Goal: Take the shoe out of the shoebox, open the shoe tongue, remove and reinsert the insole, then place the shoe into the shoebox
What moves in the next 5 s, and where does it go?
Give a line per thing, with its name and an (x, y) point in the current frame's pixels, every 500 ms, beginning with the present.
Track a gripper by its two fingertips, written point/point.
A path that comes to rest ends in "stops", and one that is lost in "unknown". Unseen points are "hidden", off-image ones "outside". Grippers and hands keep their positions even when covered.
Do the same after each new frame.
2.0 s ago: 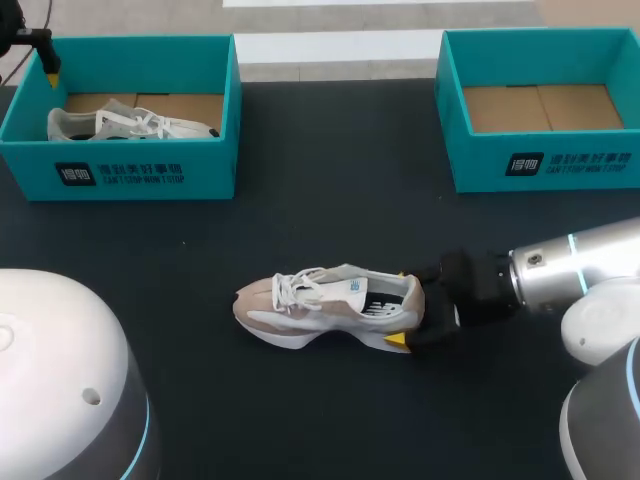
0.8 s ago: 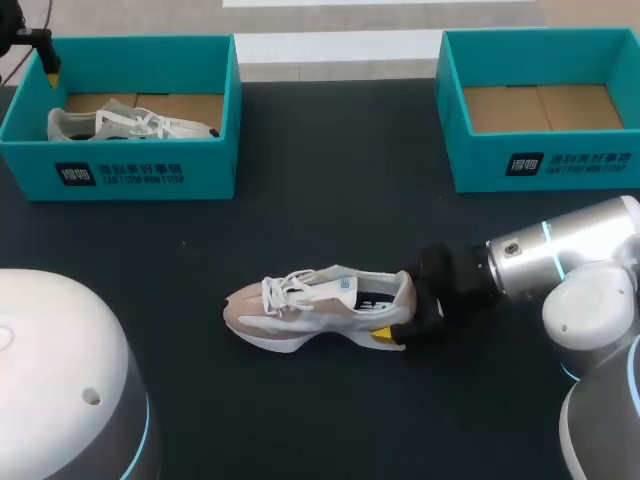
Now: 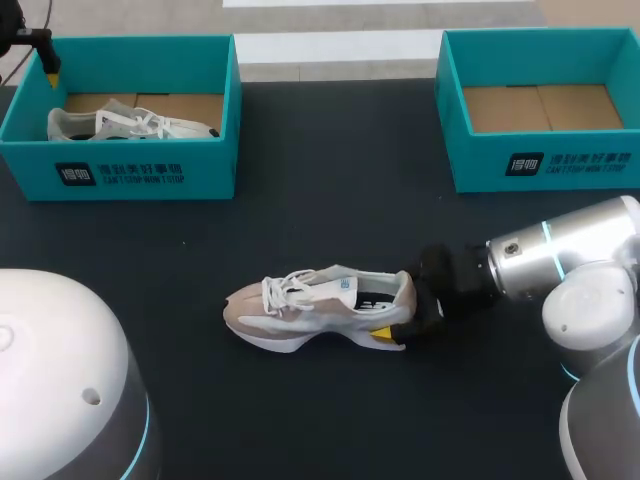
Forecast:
robot's left gripper: (52, 88)/(1, 87) (52, 88)/(1, 87) (73, 74)/(21, 83) (76, 63)/(32, 84) (101, 59)/(78, 88) (145, 64)/(147, 97) (202, 72)/(212, 103) (207, 72)/(217, 102) (208, 79)/(224, 109) (207, 123)/(246, 146) (248, 175)/(302, 186)

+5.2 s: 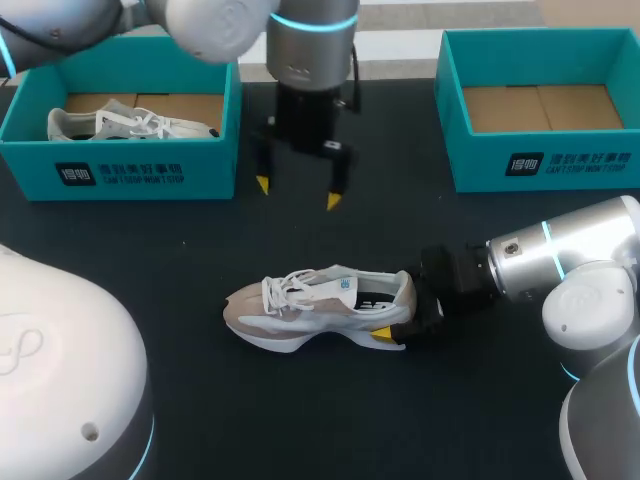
robot's left gripper: (272, 195)/(327, 207) (296, 221)/(352, 229) (299, 232)/(355, 243) (310, 264)/(367, 274) (318, 281)/(372, 292) (311, 293)/(363, 305) (295, 294)/(335, 301) (304, 289)/(307, 290) (255, 300)/(258, 300) (222, 318)/(239, 315) (198, 337)/(236, 327)

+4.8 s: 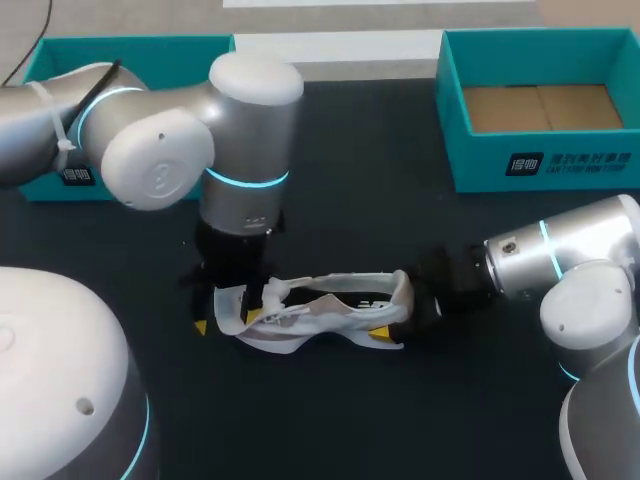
robot's left gripper: (204, 332)/(240, 324) (198, 326)/(246, 314) (208, 286)/(268, 280) (235, 218)/(294, 235) (314, 201)/(359, 238) (375, 232)/(382, 249) (375, 243)/(375, 244) (362, 263)/(362, 263) (356, 301)/(356, 302) (360, 303)/(360, 303) (356, 317)/(356, 318)

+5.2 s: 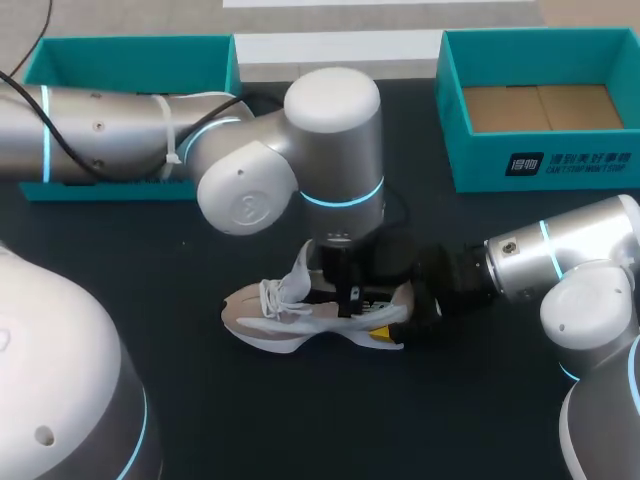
blue and black insole: (322, 311) (322, 311) (322, 311) (322, 311) (322, 310) (320, 306) (322, 301) (326, 294) (330, 287) (343, 282) (342, 285)
robot's left gripper: (354, 321)/(354, 322) (347, 320)/(346, 329) (348, 314)/(345, 332) (349, 309)/(345, 331) (345, 315)/(345, 318) (334, 309)/(334, 310) (327, 303)/(327, 304) (318, 288)/(318, 290) (340, 274)/(340, 276) (367, 278)/(367, 280) (371, 271)/(369, 301)

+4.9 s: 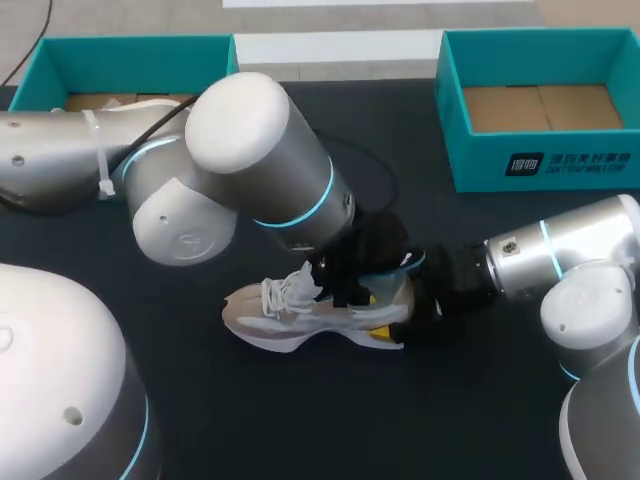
blue and black insole: (342, 285) (342, 285) (342, 285) (342, 285) (343, 284) (349, 276) (366, 262) (383, 248) (396, 223) (403, 184) (392, 163)
robot's left gripper: (372, 273)/(369, 302) (366, 266)/(367, 293) (355, 269)/(360, 296) (359, 270)/(366, 296) (365, 273)/(369, 285) (374, 276)/(375, 280) (399, 252)/(400, 256) (407, 236)/(407, 240) (424, 225)/(424, 229) (432, 191)/(431, 194) (417, 168)/(415, 171)

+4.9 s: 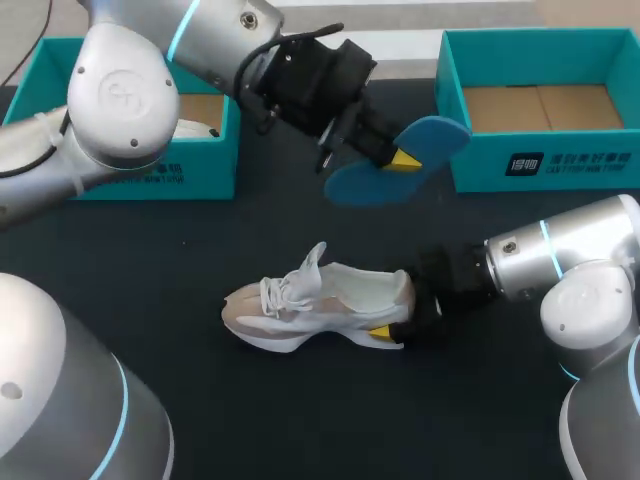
blue and black insole: (394, 165) (382, 151) (368, 134) (381, 134) (386, 130) (374, 124) (359, 118) (361, 111) stops
robot's left gripper: (419, 167)/(417, 170) (411, 162)/(410, 165) (387, 124)/(387, 127) (391, 111)/(390, 113) (390, 98)/(389, 98) (384, 98)/(384, 98) (370, 84)/(369, 84) (374, 81)/(373, 80) (377, 72)/(377, 71) stops

